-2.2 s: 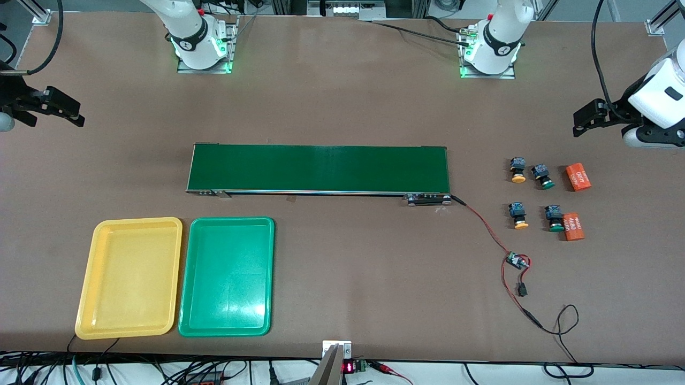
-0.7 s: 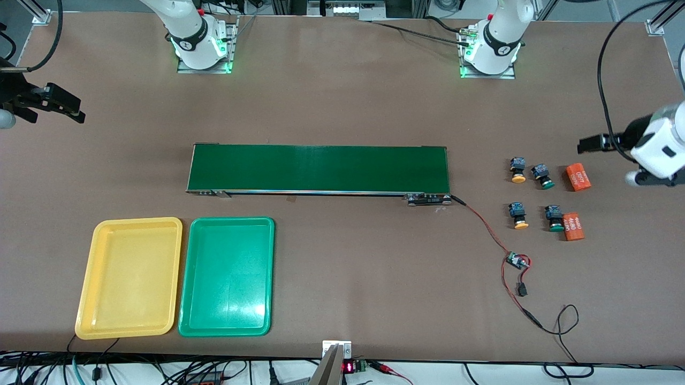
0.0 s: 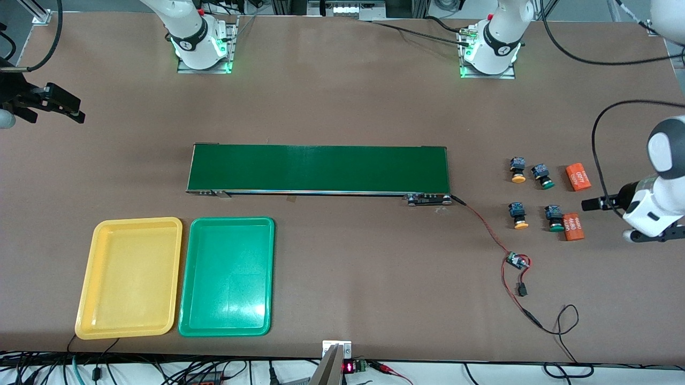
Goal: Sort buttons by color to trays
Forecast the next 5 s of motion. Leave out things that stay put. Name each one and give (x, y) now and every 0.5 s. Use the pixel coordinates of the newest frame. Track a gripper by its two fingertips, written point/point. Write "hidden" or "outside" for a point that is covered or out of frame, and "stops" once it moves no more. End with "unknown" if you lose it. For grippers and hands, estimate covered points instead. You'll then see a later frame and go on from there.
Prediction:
orange cylinder: (573, 226) (573, 226) (573, 226) (573, 226) (573, 226) (581, 228) (594, 232) (543, 209) (496, 190) (462, 179) (428, 168)
robot's left gripper: (583, 208)/(616, 204) (579, 220)/(609, 217) (575, 228)/(603, 227) (569, 227)/(596, 226) (564, 223)/(588, 222) (568, 226)/(582, 225) (587, 229)/(604, 232) (547, 198)/(559, 210) (476, 167)/(481, 183) (429, 145)/(428, 161) (426, 154)/(424, 169)

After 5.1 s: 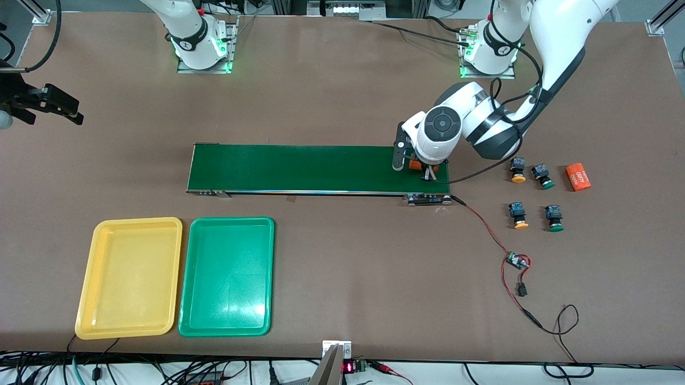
orange cylinder: (418, 165) (415, 166) (411, 166) (406, 166) (399, 166) (393, 166) (387, 166) (381, 166) (375, 166) (369, 166) (363, 166)
robot's left gripper: (427, 156)/(425, 171) (425, 154)/(423, 178) (444, 151)/(453, 181) (464, 167)/(492, 189) (502, 194)/(534, 201) (506, 207)/(536, 209) (510, 206)/(538, 207) (505, 214)/(531, 214) (511, 214)/(523, 214) (493, 195)/(506, 196) (415, 161)/(428, 164)

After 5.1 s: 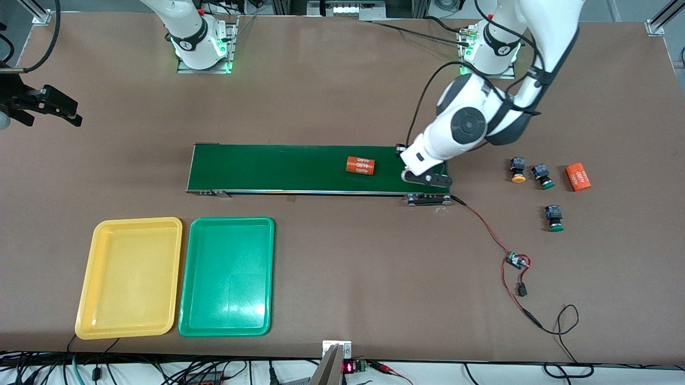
orange cylinder: (361, 166) (354, 166) (348, 166) (342, 166) (336, 166) (330, 166) (324, 166) (317, 165) (310, 165) (304, 165) (298, 164)
yellow push button: hidden hidden hidden (389, 165) (383, 165) (377, 165) (371, 165) (364, 165) (357, 165) (351, 165) (345, 164)
robot's left gripper: (403, 158)/(416, 160) (394, 162)/(409, 164) (406, 161)/(436, 162) (483, 169)/(513, 164) (500, 163)/(530, 165) (502, 167)/(529, 170) (501, 166)/(525, 169) (511, 167)/(523, 168) (465, 164)/(478, 167) (415, 163)/(427, 166) (398, 160)/(413, 164)

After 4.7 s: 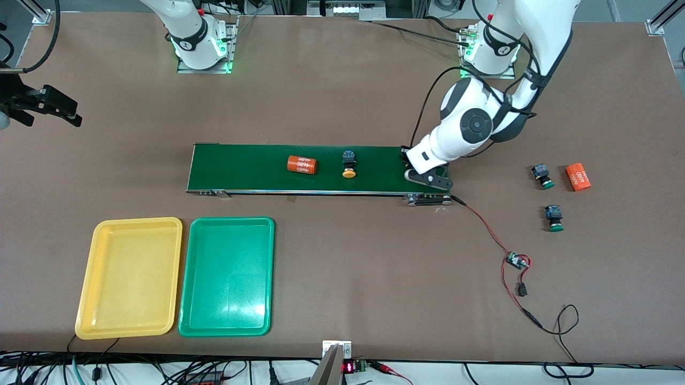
orange cylinder: (302, 165) (296, 164) (290, 164) (284, 164) (277, 164) (272, 164) (265, 164) (261, 164) hidden (246, 163) (240, 163)
orange cylinder: (578, 176) (578, 176) (578, 176) (578, 176) (578, 176) (578, 176) (578, 176) (576, 176) (555, 170) (532, 165) hidden
yellow push button: (349, 165) (343, 164) (337, 164) (331, 164) (324, 164) (318, 164) (312, 164) (306, 164) (300, 164) (294, 164) (288, 164)
yellow push button: hidden hidden hidden (391, 166) (384, 166) (379, 166) (372, 166) (366, 166) (360, 166) (354, 165) (348, 165)
robot's left gripper: (404, 162)/(416, 166) (396, 160)/(417, 166) (448, 167)/(478, 170) (532, 180)/(562, 174) (568, 177)/(599, 173) (571, 182)/(601, 178) (571, 182)/(590, 179) (567, 180)/(582, 178) (551, 176)/(568, 177) (495, 163)/(510, 169) (448, 154)/(460, 165)
robot's right gripper: (34, 122)/(78, 123) (34, 122)/(78, 123) (35, 128)/(79, 129) (45, 138)/(88, 139) (88, 156)/(130, 152) (146, 168)/(184, 162) (214, 186)/(249, 180) (257, 180)/(289, 180) (273, 162)/(303, 162) (273, 154)/(302, 154) (274, 154)/(299, 154)

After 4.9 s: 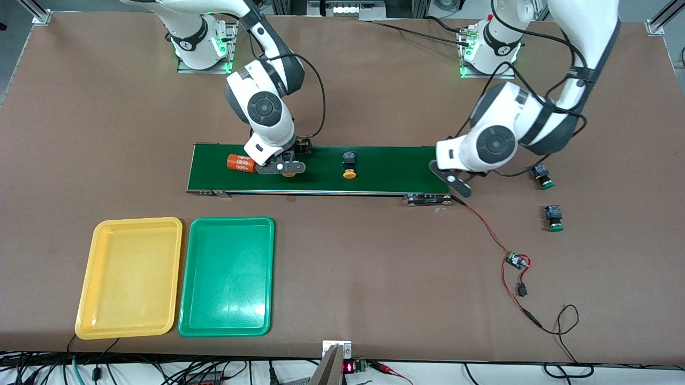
orange cylinder: (241, 163) (236, 163) (230, 163) (224, 163) (218, 163) (212, 163) (207, 163) hidden hidden hidden (168, 159)
orange cylinder: hidden (427, 165) (422, 166) (416, 167) (406, 169) (400, 168) (394, 168) (388, 168) (382, 168) (377, 168) (371, 168)
yellow push button: (289, 164) (284, 164) (231, 193) (175, 225) (144, 243) (146, 251) (151, 260) stops
yellow push button: (349, 165) (344, 165) (338, 165) (332, 165) (325, 165) (319, 165) (313, 165) (307, 165) (301, 165) (295, 165) (289, 165)
robot's left gripper: (454, 154)/(467, 164) (423, 157)/(429, 171) (413, 161)/(415, 176) (411, 155)/(414, 181) (443, 159)/(452, 187) (509, 180)/(532, 204) (551, 197)/(584, 207) (546, 202)/(577, 207) (545, 215)/(575, 218) (538, 215)/(565, 215) (544, 211)/(556, 211)
robot's right gripper: (274, 154)/(301, 154) (277, 155)/(290, 155) (257, 180)/(270, 181) (184, 216)/(198, 218) (142, 232)/(156, 232) (141, 244)/(154, 244) (140, 250)/(158, 250) (131, 237)/(163, 237) (170, 206)/(204, 203) (228, 176)/(260, 172) (261, 159)/(291, 156)

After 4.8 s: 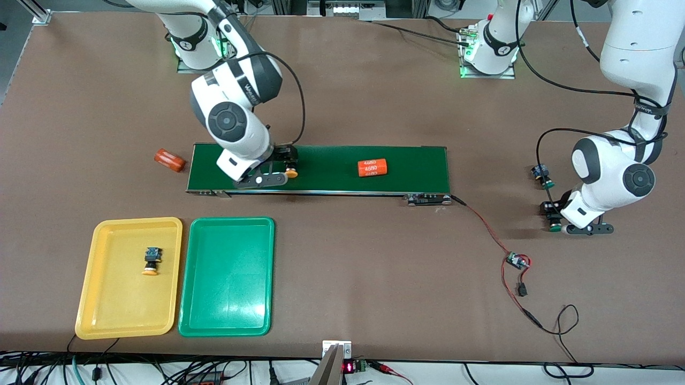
orange cylinder: (372, 168) (366, 168) (360, 167) (353, 167) (347, 167) (341, 167) (335, 167) (328, 167) (322, 167) (315, 167) (309, 167)
yellow push button: (291, 165) (285, 165) (279, 164) (272, 164) (246, 189) (206, 212) (165, 234) (125, 256) (126, 260) stops
green push button: (554, 218) (546, 207) (490, 196) (432, 178) (403, 172) (394, 171) (387, 172) (381, 172) (375, 172) (369, 172) (362, 172)
green push button: (543, 176) (543, 176) hidden (543, 176) (543, 176) (543, 176) (543, 176) (543, 176) (543, 176) (541, 176) (525, 175)
robot's left gripper: (542, 213)/(558, 212) (536, 199)/(548, 200) (483, 187)/(495, 190) (425, 174)/(437, 176) (394, 164)/(407, 166) (411, 163)/(438, 164) (497, 176)/(526, 170) (521, 181)/(547, 173) (526, 179)/(552, 171) (528, 176)/(547, 171) (527, 172)/(539, 170)
robot's right gripper: (255, 163)/(286, 160) (269, 153)/(298, 152) (264, 154)/(292, 154) (268, 158)/(281, 159) (246, 183)/(258, 185) (172, 213)/(185, 214) (126, 231)/(140, 229) (119, 250)/(133, 248) (116, 259)/(132, 255) (105, 254)/(138, 248) (120, 219)/(155, 216)

